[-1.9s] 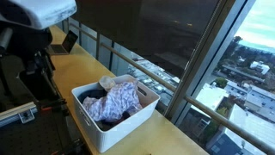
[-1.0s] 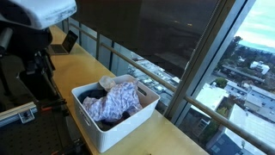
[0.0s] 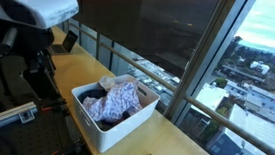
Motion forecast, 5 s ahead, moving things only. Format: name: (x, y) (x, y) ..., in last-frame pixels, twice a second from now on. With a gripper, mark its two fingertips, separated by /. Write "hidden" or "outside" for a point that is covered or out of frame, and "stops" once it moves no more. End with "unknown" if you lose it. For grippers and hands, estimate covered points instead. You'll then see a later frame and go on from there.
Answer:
purple checkered shirt: (114, 102) (114, 102) (114, 102) (114, 102) (113, 106) (111, 109) (109, 111) (110, 109) (116, 90) (112, 55) (90, 30)
dark navy garment: (101, 105) (101, 105) (101, 105) (101, 105) (101, 106) (101, 107) (100, 108) (100, 109) (106, 104) (106, 85) (83, 61)
pale peach cloth: hidden hidden hidden hidden hidden hidden hidden hidden (132, 102) (129, 73) (106, 48)
off-white towel: (113, 90) (113, 90) (113, 90) (113, 90) hidden hidden hidden hidden hidden (117, 96) (115, 95)
gripper: (56, 98)/(51, 72) (87, 81)/(77, 65) (117, 76)/(106, 65) (126, 94)/(115, 85) (124, 106)/(115, 97) (122, 121)/(114, 111) (120, 119)/(116, 115) (119, 110)/(118, 109) (125, 80)/(125, 80) (118, 38)/(118, 38) (93, 5)/(92, 4)

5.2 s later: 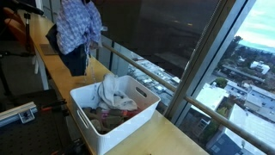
purple checkered shirt: (78, 23) (79, 55) (86, 57) (97, 38) (89, 34) (82, 29) (88, 37) (104, 50) (102, 64) (97, 72) (94, 74)
dark navy garment: (70, 52) (63, 75) (70, 75) (87, 67) (78, 62) (70, 57) (74, 61) (87, 72) (87, 77) stops
pale peach cloth: (93, 41) (94, 68) (100, 73) (110, 58) (101, 54) (91, 49) (97, 55) (115, 66) hidden hidden hidden
gripper: (83, 7)/(83, 7) (82, 38)/(82, 38) (92, 43)/(92, 43) (98, 16)/(98, 16) (88, 4)/(87, 4) (83, 8)/(82, 8) (93, 16)/(93, 16) (110, 32)/(109, 32) (106, 52)/(105, 52) (99, 63)/(99, 63) (99, 65)/(95, 64)

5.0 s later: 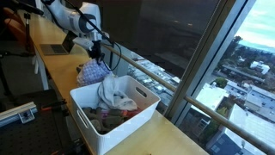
off-white towel: (114, 95) (114, 95) (114, 95) (114, 96) (113, 97) (113, 99) (114, 98) (114, 92) (113, 76) (113, 60) (94, 54)
pink cloth: (120, 114) (120, 114) (120, 114) (120, 114) (120, 115) (119, 117) (120, 117) (123, 109) (120, 78) (117, 47) (100, 38)
olive green cloth: (114, 119) (114, 119) (114, 119) (114, 119) (114, 119) (114, 119) (114, 117) (112, 106) (110, 70) (107, 34) (91, 24)
round red plush toy: (132, 115) (132, 115) (132, 115) hidden hidden hidden hidden (133, 105) (130, 71) (127, 36) (110, 26)
brown plush animal: (97, 120) (97, 120) (97, 120) (97, 120) (97, 120) (97, 120) (97, 120) (98, 119) (101, 117) (105, 116) (106, 115)
gripper: (99, 65)/(95, 64) (116, 59)/(107, 54) (135, 76)/(125, 69) (134, 102)/(125, 93) (128, 116)/(120, 107) (126, 119)/(120, 111) (125, 117)/(123, 114) (125, 105)/(125, 105) (132, 74)/(132, 74) (126, 33)/(126, 33) (96, 7)/(96, 7)

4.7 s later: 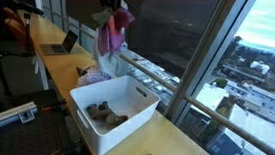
off-white towel: (108, 52) (81, 57) (70, 70) (70, 79) stops
pink cloth: (112, 33) (89, 43) (82, 61) (82, 72) (80, 74) (78, 75) stops
olive green cloth: (101, 18) (81, 30) (76, 50) (75, 64) (71, 67) (67, 69) (65, 70) stops
round red plush toy: (122, 20) (99, 32) (91, 52) (90, 64) (86, 65) (81, 65) hidden hidden hidden hidden (78, 65)
brown plush animal: (106, 115) (106, 115) (106, 115) (106, 115) (106, 115) (106, 115) (105, 115) (105, 116) (107, 101) (109, 77) (105, 56)
gripper: (114, 15)/(114, 15) (86, 16)/(86, 16) (87, 49)/(87, 49) (92, 62)/(89, 60) (109, 59)/(101, 51) (122, 81)/(114, 71) (110, 112)/(103, 99) (98, 123)/(93, 110) (97, 117)/(95, 112) (108, 92)/(107, 90) (101, 60)/(100, 59)

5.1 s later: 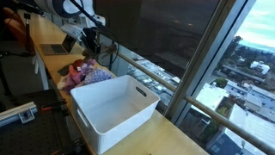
purple checkered shirt: (95, 78) (95, 78) (96, 79) (96, 79) (96, 79) (96, 79) (96, 79) (96, 79) (99, 78) (101, 77) (111, 74)
brown plush animal: (99, 52) (89, 57) (97, 67) (97, 67) (97, 68) (97, 68) (97, 68) (98, 67) (107, 66) (116, 64) (132, 58)
gripper: (95, 57)/(94, 56) (86, 60)/(85, 60) (95, 70)/(94, 69) (98, 70)/(92, 66) (99, 58)/(90, 54) (98, 59)/(89, 54) (98, 67)/(89, 62) (104, 71)/(96, 66) (100, 76)/(97, 73) (108, 70)/(107, 69) (130, 68)/(129, 67)

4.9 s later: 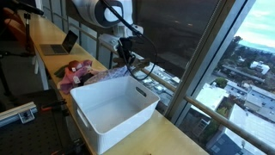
purple checkered shirt: (109, 75) (120, 63) (129, 49) (136, 40) (143, 47) (152, 50) (155, 52) (153, 52) (145, 59) (138, 66) (129, 72)
brown plush animal: (131, 63) (141, 28) (147, 8) hidden hidden hidden hidden hidden hidden hidden (147, 12)
gripper: (127, 68)/(126, 67) (141, 49)/(139, 48) outside outside outside outside outside outside outside (158, 15)/(156, 15) (143, 22)/(141, 22)

